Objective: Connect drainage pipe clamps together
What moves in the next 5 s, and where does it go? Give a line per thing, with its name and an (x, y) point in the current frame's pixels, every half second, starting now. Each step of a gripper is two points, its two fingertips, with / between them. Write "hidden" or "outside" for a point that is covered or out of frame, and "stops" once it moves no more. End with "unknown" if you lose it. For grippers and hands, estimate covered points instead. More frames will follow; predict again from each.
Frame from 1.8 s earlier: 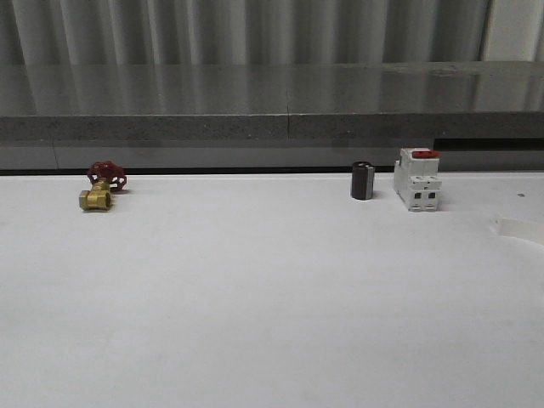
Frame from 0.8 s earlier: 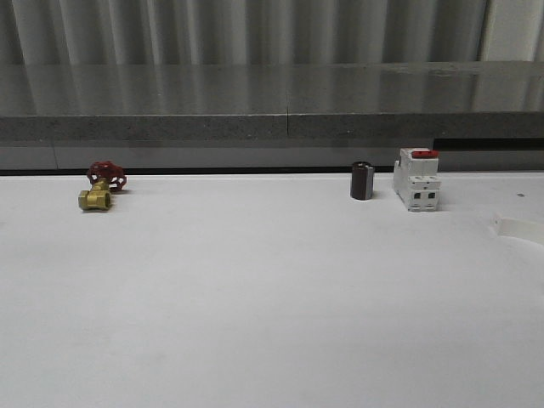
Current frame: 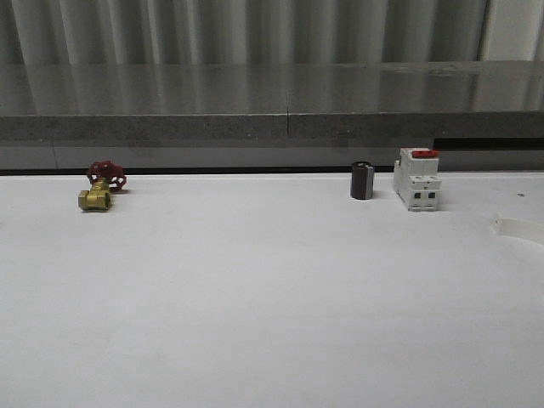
white half-ring pipe clamp: hidden hidden hidden hidden hidden (7, 169) (164, 182) (190, 217) (217, 253) (222, 260) (222, 260)
robot's left gripper: outside outside outside outside outside outside (127, 193)/(141, 191) (192, 252)/(205, 250) (182, 262)/(218, 256) (169, 184)/(229, 179) outside/(14, 51)

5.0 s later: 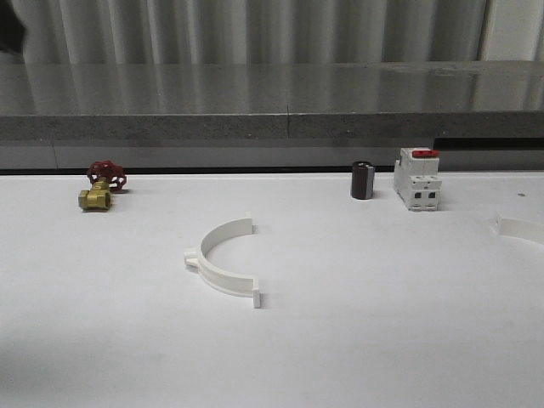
white half-ring pipe clamp: (522, 230) (522, 230) (522, 230) (522, 230) (522, 230) (523, 233) (528, 245) (529, 245) (452, 243) (357, 243) (297, 246)
robot's left gripper: outside/(14, 51) outside outside stops
robot's right gripper: outside outside outside outside outside outside outside outside (424, 190)/(444, 193) (329, 219)/(347, 220) (317, 244)/(335, 244)

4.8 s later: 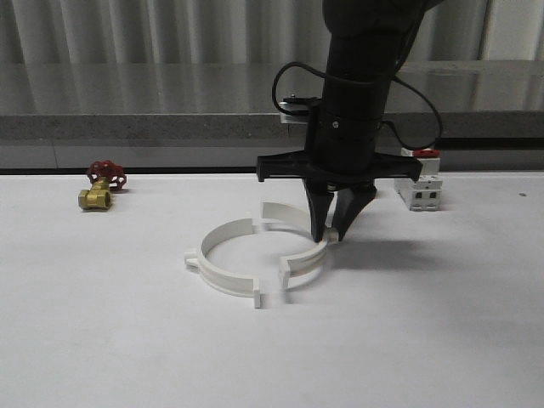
white half-ring pipe clamp: (299, 243) (294, 249) (289, 255) stops
robot's right gripper: (319, 236)/(336, 237) (316, 247)/(334, 247) (305, 249)/(323, 249) (286, 250)/(332, 253) (324, 110)/(373, 117) outside outside outside outside outside outside

